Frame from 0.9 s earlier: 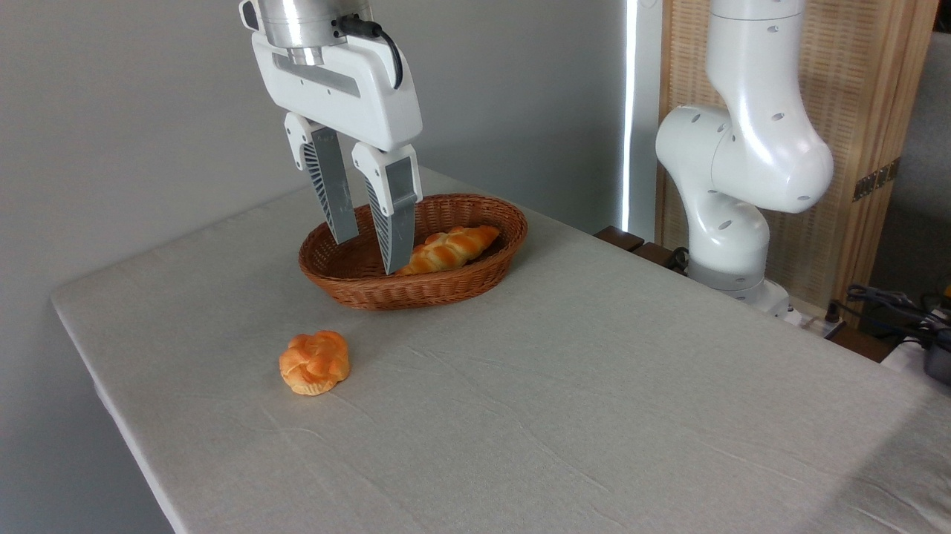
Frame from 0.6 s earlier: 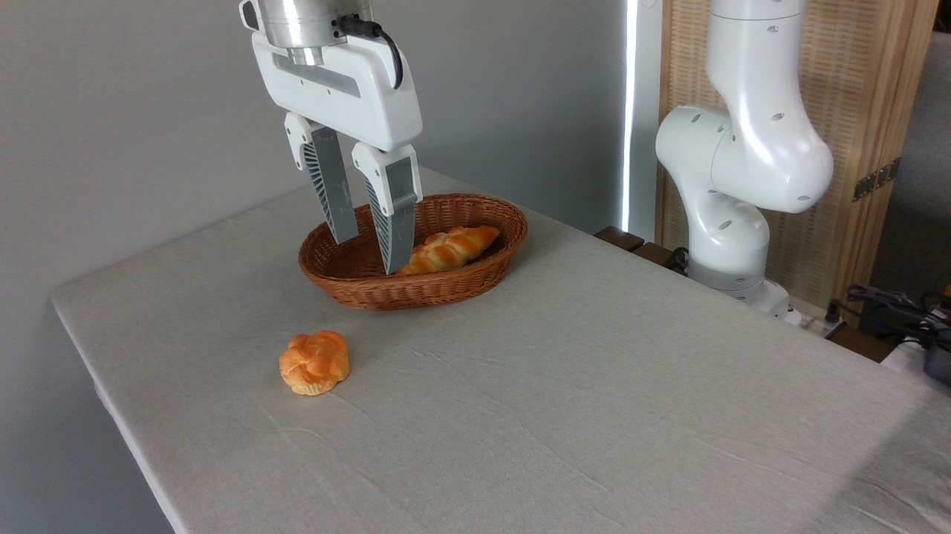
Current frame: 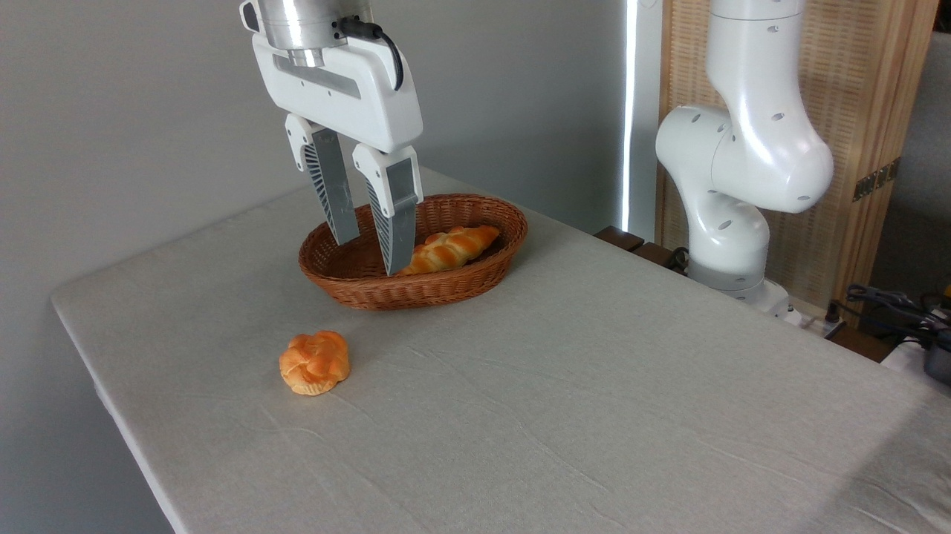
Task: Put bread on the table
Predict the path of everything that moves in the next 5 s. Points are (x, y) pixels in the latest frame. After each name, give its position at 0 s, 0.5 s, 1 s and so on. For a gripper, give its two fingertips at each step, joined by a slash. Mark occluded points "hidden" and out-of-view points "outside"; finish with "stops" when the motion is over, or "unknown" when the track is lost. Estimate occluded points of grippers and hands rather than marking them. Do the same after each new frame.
long braided bread: (447, 252) (447, 252) (447, 252) (447, 252) (447, 252) (447, 254) (447, 254) (447, 254) (442, 251) (430, 245) (418, 239)
robot gripper: (346, 242)/(394, 274) (352, 243)/(397, 274) (366, 187)/(395, 220) (398, 208)/(424, 237) (432, 233)/(455, 258) (435, 242)/(456, 267) (435, 242)/(456, 267) (441, 249)/(453, 265) (439, 250)/(446, 260) (426, 241)/(433, 250) (413, 232)/(419, 241)

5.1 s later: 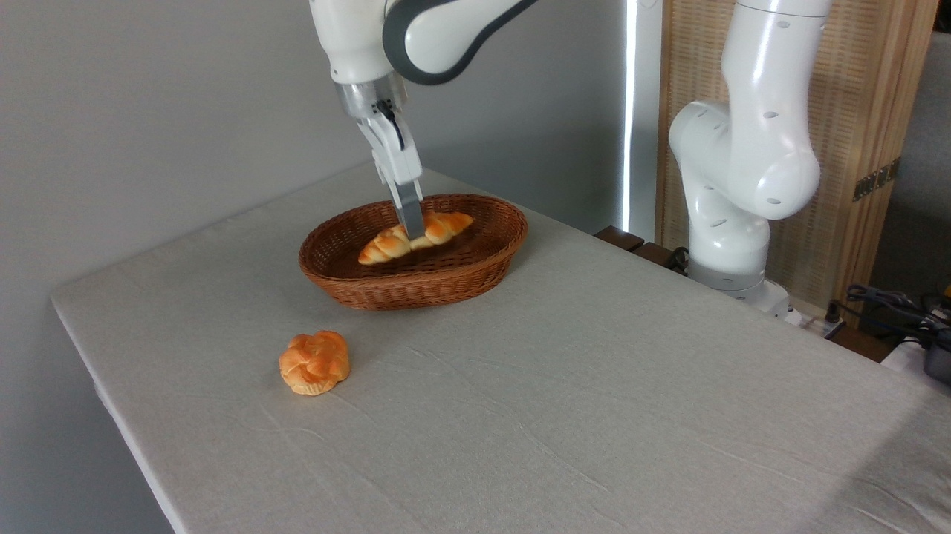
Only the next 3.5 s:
long braided bread: (416, 237) (426, 266) (430, 317) (426, 386) (427, 393) stops
robot gripper: (410, 230)/(416, 239) (419, 256)/(427, 266) (424, 306)/(432, 317) (419, 375)/(430, 389) (401, 361)/(424, 384) (334, 300)/(373, 331) (336, 233)/(382, 264) (339, 240)/(386, 271)

